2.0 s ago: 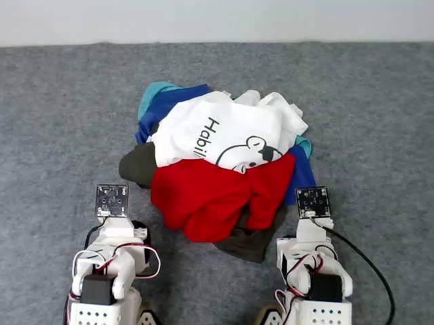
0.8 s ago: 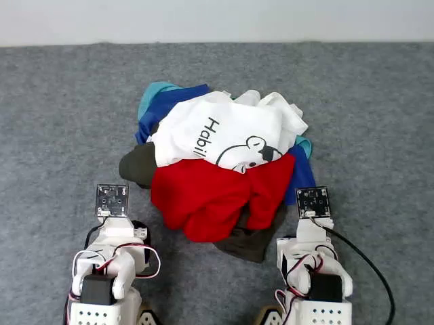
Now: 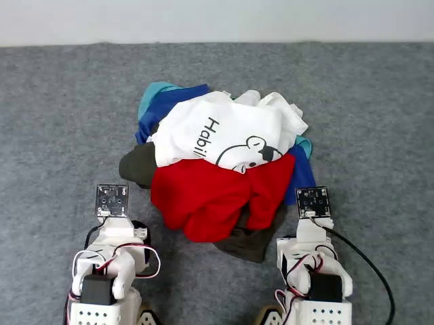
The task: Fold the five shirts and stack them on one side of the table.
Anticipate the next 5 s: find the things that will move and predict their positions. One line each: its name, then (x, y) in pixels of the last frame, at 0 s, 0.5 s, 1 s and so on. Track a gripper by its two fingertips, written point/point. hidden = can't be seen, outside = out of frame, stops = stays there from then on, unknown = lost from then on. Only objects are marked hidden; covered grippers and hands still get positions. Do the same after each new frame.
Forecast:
red shirt: (218, 192) (218, 192) (218, 192) (218, 192) (218, 192) (218, 192) (218, 192) (215, 186) (201, 159) (109, 153) (36, 168)
white shirt with bear print: (227, 131) (227, 131) (227, 131) (227, 131) (227, 131) (227, 132) (227, 132) (226, 128) (221, 105) (218, 100) (216, 100)
left gripper: (136, 229)/(140, 230) (136, 229)/(140, 230) (132, 215)/(137, 217) (118, 187)/(123, 188) (136, 179)/(148, 190) (161, 180)/(171, 189) (186, 182)/(193, 188) (197, 172)/(202, 176) (150, 117)/(155, 120) outside outside

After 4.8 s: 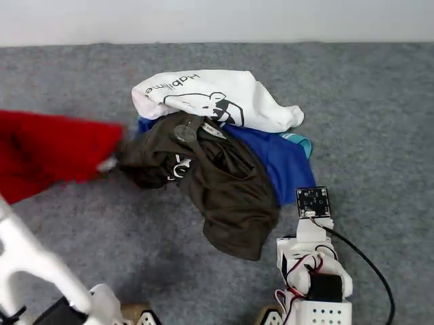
red shirt: (42, 153) (26, 190) (31, 206) (49, 201) (40, 211) (35, 214) (30, 217) stops
dark olive shirt: (207, 179) (207, 179) (207, 179) (207, 179) (207, 179) (207, 179) (207, 179) (206, 178) (206, 176) (206, 175) (116, 176)
left gripper: outside outside outside (54, 150)/(59, 154) outside outside (3, 220)/(22, 234) (43, 192)/(58, 203) (92, 156)/(103, 164) (142, 121)/(148, 125) outside

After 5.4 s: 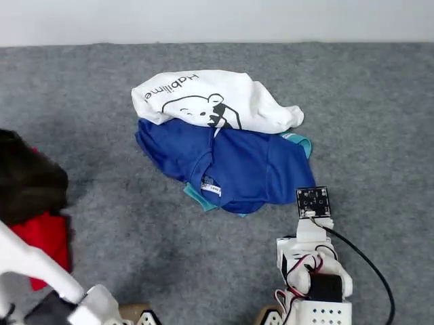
dark olive shirt: (26, 178) (34, 188) (34, 189) (34, 189) (34, 189) (34, 189) (34, 189) (34, 189) (35, 190) stops
white shirt with bear print: (214, 102) (214, 102) (214, 102) (214, 102) (214, 102) (215, 103) (216, 104) (198, 87) (98, 76) (16, 120) (20, 137)
royal blue shirt: (225, 153) (225, 153) (225, 153) (225, 153) (225, 153) (225, 154) (224, 154) (194, 139) (93, 122) (23, 155) (27, 167)
left gripper: outside outside outside (153, 149)/(176, 166) (180, 138)/(203, 156) (192, 120)/(211, 132) (202, 128)/(210, 133) (171, 103)/(176, 107) (92, 70)/(97, 73) outside outside

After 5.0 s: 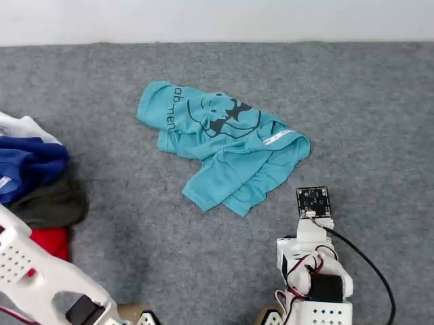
left gripper: outside outside (15, 190)/(28, 195) (35, 213)/(44, 215) (48, 230)/(56, 231) (57, 244)/(64, 245) (65, 251)/(72, 252) stops
right gripper: (286, 241)/(292, 240) (286, 241)/(292, 240) (286, 241)/(292, 240) (289, 238)/(294, 237) (281, 233)/(286, 231) (248, 227)/(255, 222) (210, 206)/(222, 194) (190, 196)/(206, 180) (190, 192)/(204, 177) (198, 180)/(203, 175) (210, 165)/(215, 161)

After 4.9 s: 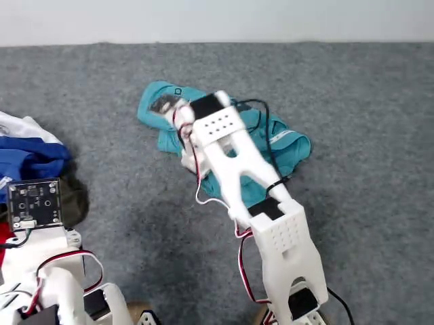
teal shirt with bear print: (226, 142) (226, 142) (221, 150) (248, 162) (257, 170) (259, 172) (259, 172) (259, 172) (259, 171) (263, 166) (262, 147)
left gripper: (65, 251)/(72, 252) (65, 251)/(72, 252) (71, 248)/(77, 249) (87, 227)/(94, 229) (134, 206)/(146, 214) (176, 186)/(191, 196) (187, 180)/(199, 190) (191, 177)/(202, 187) (191, 179)/(196, 182) (185, 150)/(189, 152) (160, 104)/(164, 107)
right gripper: (207, 165)/(212, 161) (222, 162)/(227, 159) (282, 199)/(288, 198) (353, 209)/(357, 210) (362, 228)/(366, 230) (363, 232)/(368, 234) (363, 232)/(368, 234) (363, 232)/(368, 234) (363, 232)/(368, 234) (375, 215)/(380, 217) (403, 157)/(409, 159)

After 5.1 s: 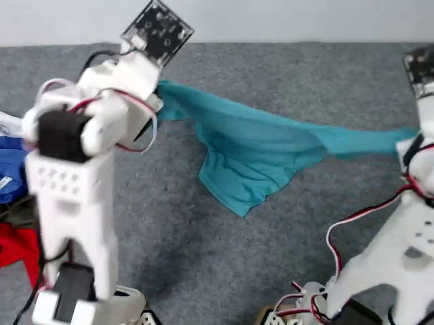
teal shirt with bear print: (261, 141) (257, 121) (245, 133) (236, 161) (241, 171) (249, 176) (253, 179) (249, 173) (248, 154) (251, 168) (256, 184)
left gripper: (152, 91)/(157, 94) (105, 55)/(110, 60) (47, 62)/(57, 68) (9, 104)/(16, 109) (24, 135)/(26, 140) (74, 126)/(78, 131) (114, 116)/(119, 121) (125, 101)/(130, 105) (135, 72)/(140, 77) (138, 114)/(142, 118) (138, 168)/(142, 171)
right gripper: (412, 139)/(417, 141) (430, 56)/(433, 58) outside outside outside outside (381, 85)/(387, 86) (351, 74)/(357, 74) (353, 47)/(359, 47) (342, 84)/(347, 85) (335, 126)/(340, 127)

